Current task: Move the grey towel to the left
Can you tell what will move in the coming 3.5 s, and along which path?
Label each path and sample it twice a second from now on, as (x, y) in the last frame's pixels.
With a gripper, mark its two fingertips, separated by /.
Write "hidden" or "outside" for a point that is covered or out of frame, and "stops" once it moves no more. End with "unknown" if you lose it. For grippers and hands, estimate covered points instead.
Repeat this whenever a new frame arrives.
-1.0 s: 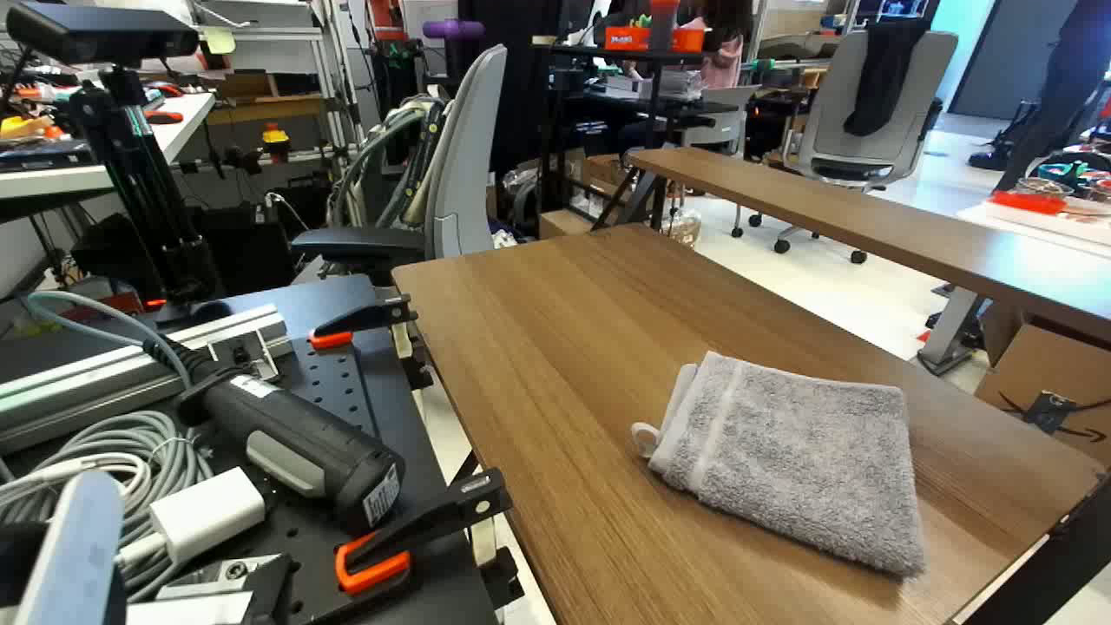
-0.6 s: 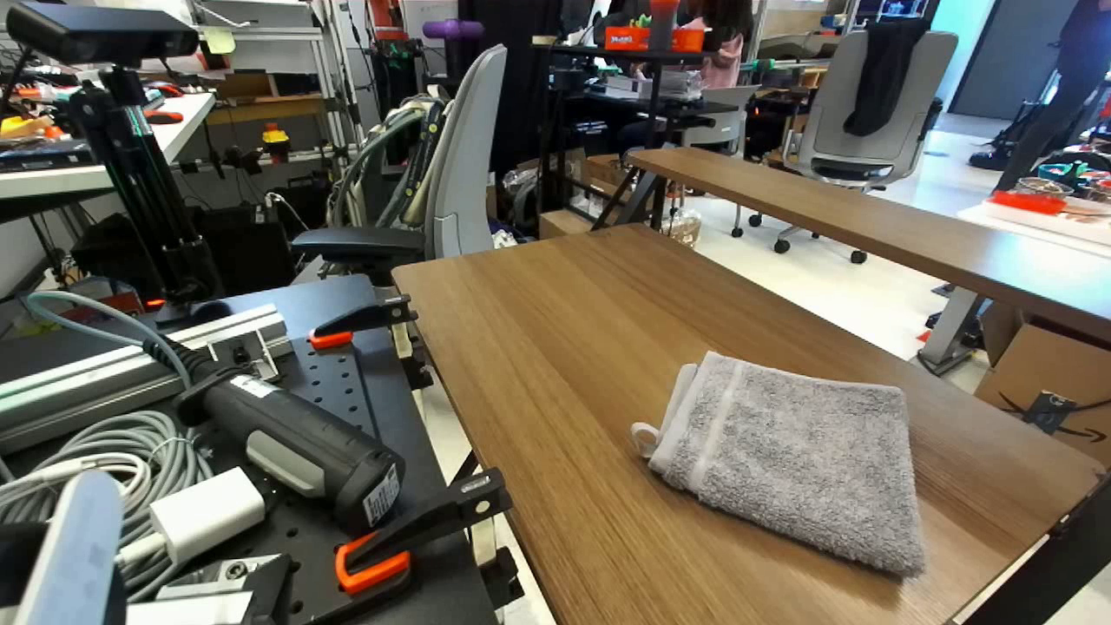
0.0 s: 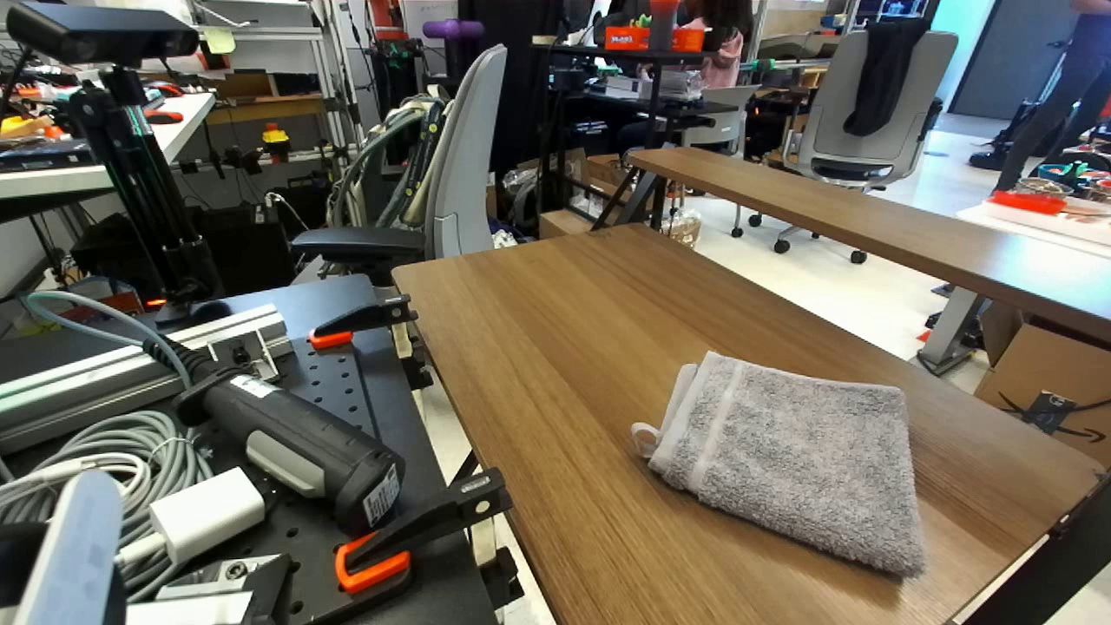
grey towel: (792, 457) (792, 457) (792, 457) (792, 457) (792, 457) (774, 443) (721, 403) (669, 362)
gripper: outside outside (681, 165)/(667, 139) (843, 302)/(814, 252) (862, 457)/(844, 381) (780, 498)/(782, 425) (722, 478)/(726, 416) (656, 420)/(659, 374)

